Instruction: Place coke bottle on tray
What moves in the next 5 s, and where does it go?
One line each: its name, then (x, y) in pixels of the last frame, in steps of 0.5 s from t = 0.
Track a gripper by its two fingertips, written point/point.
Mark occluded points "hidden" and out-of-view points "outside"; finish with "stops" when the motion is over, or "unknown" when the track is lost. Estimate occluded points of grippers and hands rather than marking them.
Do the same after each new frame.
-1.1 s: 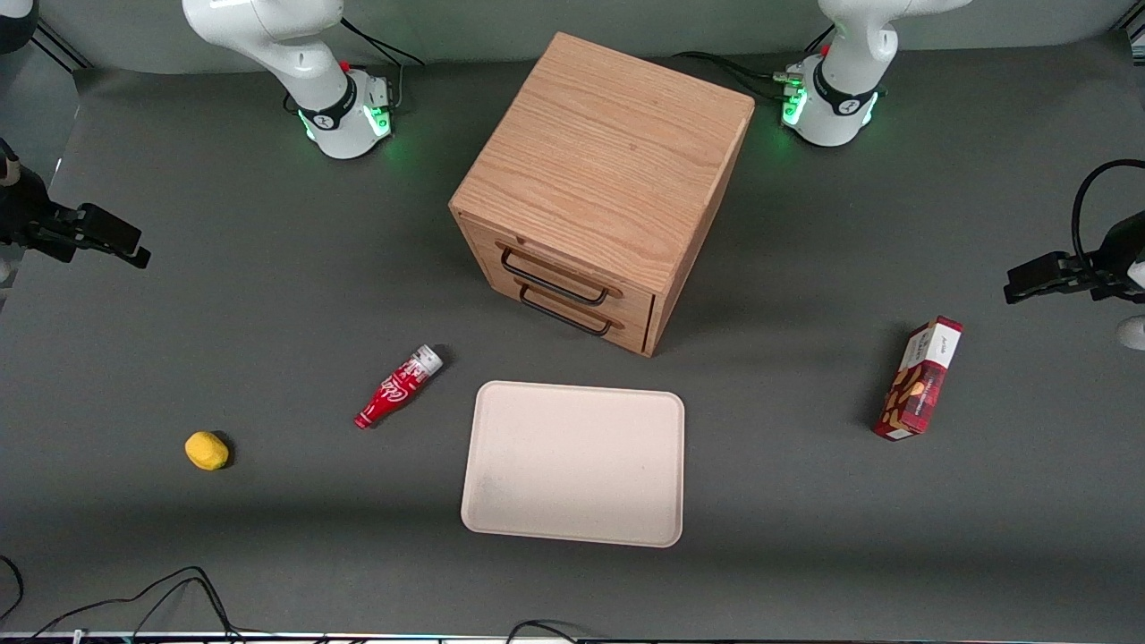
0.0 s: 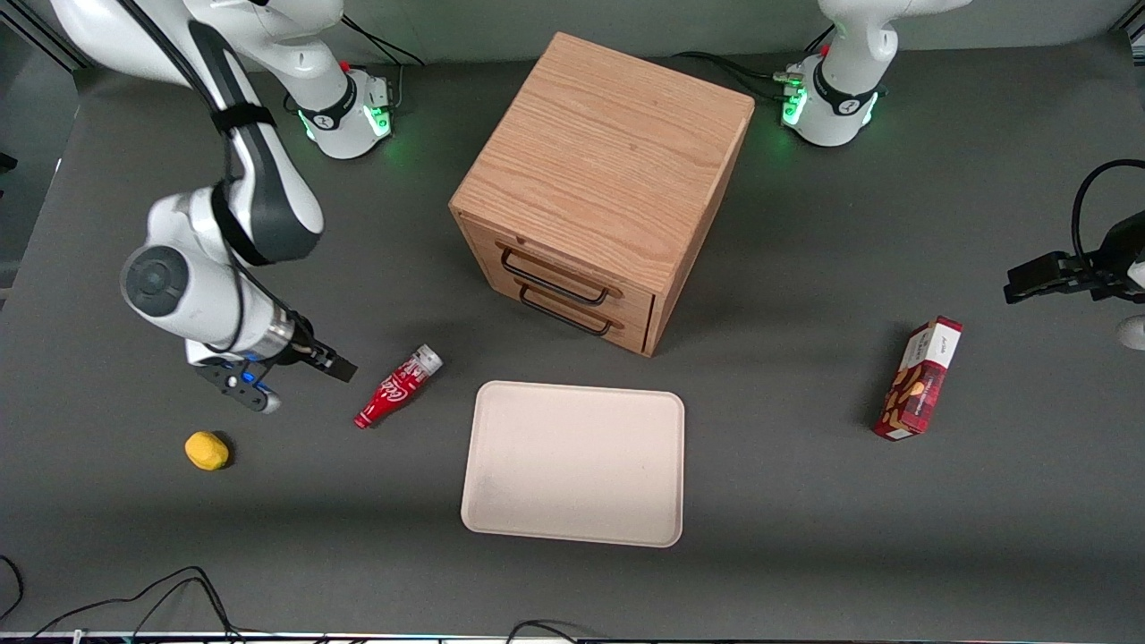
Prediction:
red coke bottle: (399, 385) (399, 385) (399, 385) (398, 387) (396, 391) (381, 404) (361, 421) (436, 471) (484, 471) (497, 465) (515, 466)
gripper: (311, 347)/(352, 373) (361, 365)/(394, 394) (376, 373)/(407, 401) (388, 378)/(413, 400) (393, 385)/(411, 402) (353, 380)/(375, 400) (344, 413)/(375, 427) (431, 482)/(461, 486) (480, 468)/(507, 471) (484, 464)/(510, 467) (471, 470)/(516, 475)

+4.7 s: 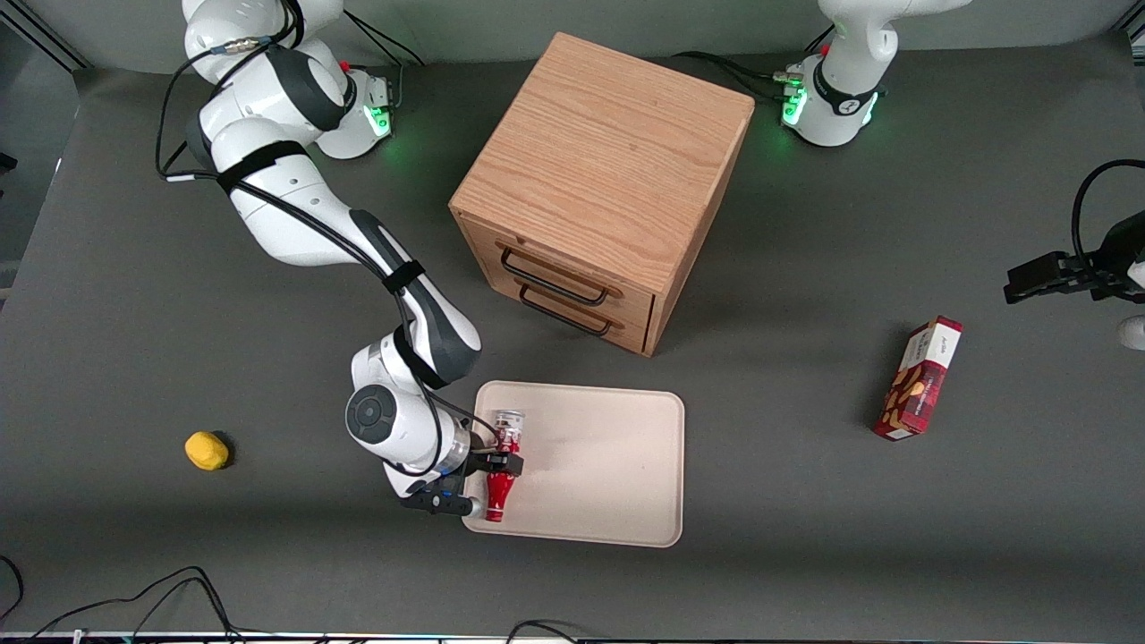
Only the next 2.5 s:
red coke bottle: (503, 465) (526, 467) (547, 471) (551, 471) stops
gripper: (478, 467)/(517, 472) (449, 470)/(498, 474) (290, 455)/(349, 462) (130, 360)/(191, 370) (118, 271)/(177, 279) (124, 256)/(187, 263)

